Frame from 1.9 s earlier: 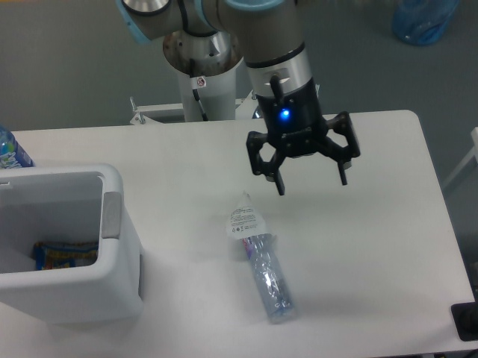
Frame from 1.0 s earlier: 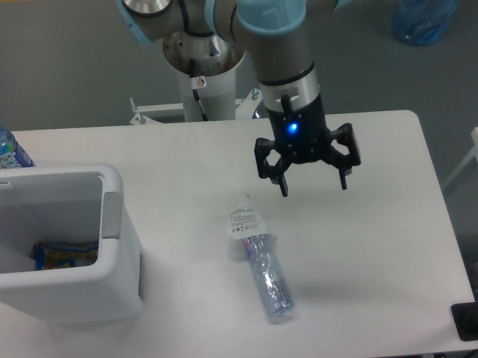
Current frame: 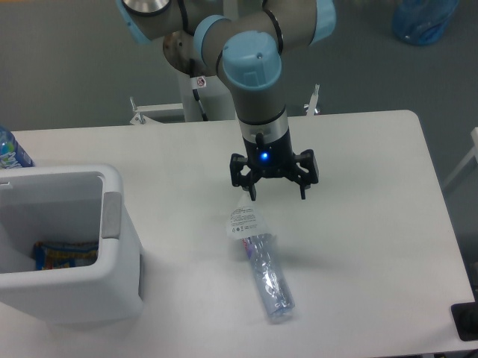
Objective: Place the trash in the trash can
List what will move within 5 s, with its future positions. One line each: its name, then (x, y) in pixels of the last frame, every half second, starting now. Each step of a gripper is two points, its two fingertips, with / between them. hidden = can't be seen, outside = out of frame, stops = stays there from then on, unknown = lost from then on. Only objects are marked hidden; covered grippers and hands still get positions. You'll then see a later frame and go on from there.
white plastic wrapper: (245, 220) (245, 220) (245, 220) (245, 220) (245, 220) (249, 220) (256, 221) (260, 222) (232, 220) (161, 213) (71, 209)
gripper: (301, 196)/(255, 197) (294, 199)/(250, 199) (283, 203)/(241, 201) (270, 210)/(230, 206) (266, 212)/(227, 207) (252, 214)/(244, 213) (250, 212)/(250, 212) (270, 207)/(270, 207) (256, 201)/(256, 201) (187, 183)/(187, 183) (71, 180)/(71, 180)

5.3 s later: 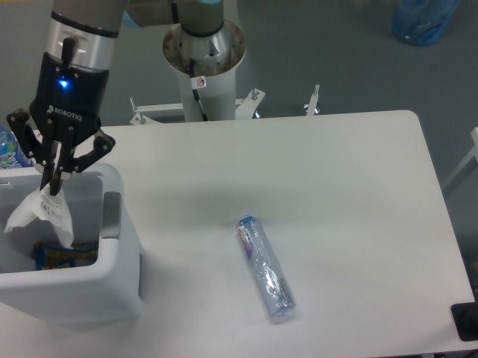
white plastic wrapper: (43, 214) (79, 252) stops
gripper: (53, 190)/(44, 187) (87, 196)/(22, 177) (157, 202)/(93, 193) (263, 208)/(206, 211) (309, 235)/(260, 247) (308, 269)/(264, 280) (304, 283)/(263, 292) (300, 288)/(260, 297) (297, 291)/(257, 300) (297, 290)/(257, 299) (294, 292)/(262, 299)

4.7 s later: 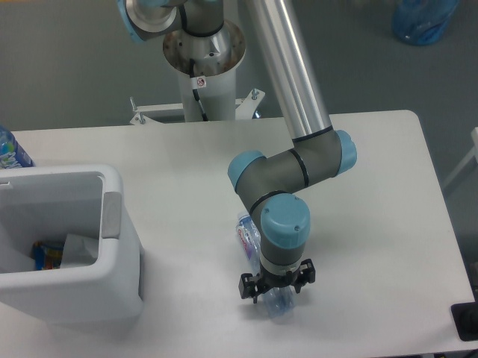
clear plastic bottle: (266, 268) (266, 268) (266, 269) (267, 269) (271, 273) (268, 268) (229, 241) (164, 205) (100, 195) (58, 206) (31, 220)
gripper: (296, 291)/(257, 300) (291, 293)/(262, 299) (291, 293)/(263, 299) (292, 294)/(265, 299) (296, 296)/(270, 302) (303, 298)/(270, 306) (263, 260)/(220, 262) (197, 220)/(148, 218) (118, 216)/(69, 209) (77, 222)/(28, 213) (37, 242)/outside

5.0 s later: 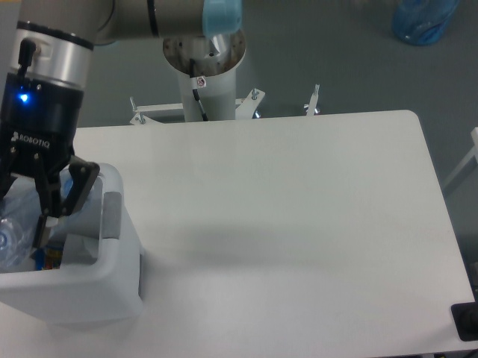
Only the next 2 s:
clear plastic bottle: (31, 220) (29, 236) (56, 247) (80, 253) (84, 260)
gripper: (37, 242)/outside (37, 262)/outside (40, 274)/outside (62, 271)/outside (221, 251)/(151, 252)

